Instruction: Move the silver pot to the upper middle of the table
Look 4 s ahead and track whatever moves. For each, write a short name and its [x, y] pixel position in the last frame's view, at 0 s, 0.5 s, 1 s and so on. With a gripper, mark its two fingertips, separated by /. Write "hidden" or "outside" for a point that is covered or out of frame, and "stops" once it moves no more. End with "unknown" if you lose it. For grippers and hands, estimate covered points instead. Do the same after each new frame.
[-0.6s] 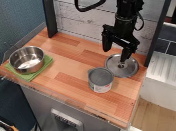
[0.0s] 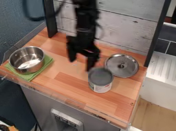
silver pot: [27, 60] [27, 60] [27, 60] [27, 60] [27, 62] [35, 59] [70, 36] [88, 45] [86, 48]
black robot gripper: [72, 61]/[88, 71] [56, 62]/[73, 71] [41, 64]/[57, 72] [29, 67]/[45, 75] [35, 70]/[44, 74] [47, 66]/[49, 67] [81, 45]/[83, 45] [95, 52]/[97, 54] [92, 53]/[97, 56]

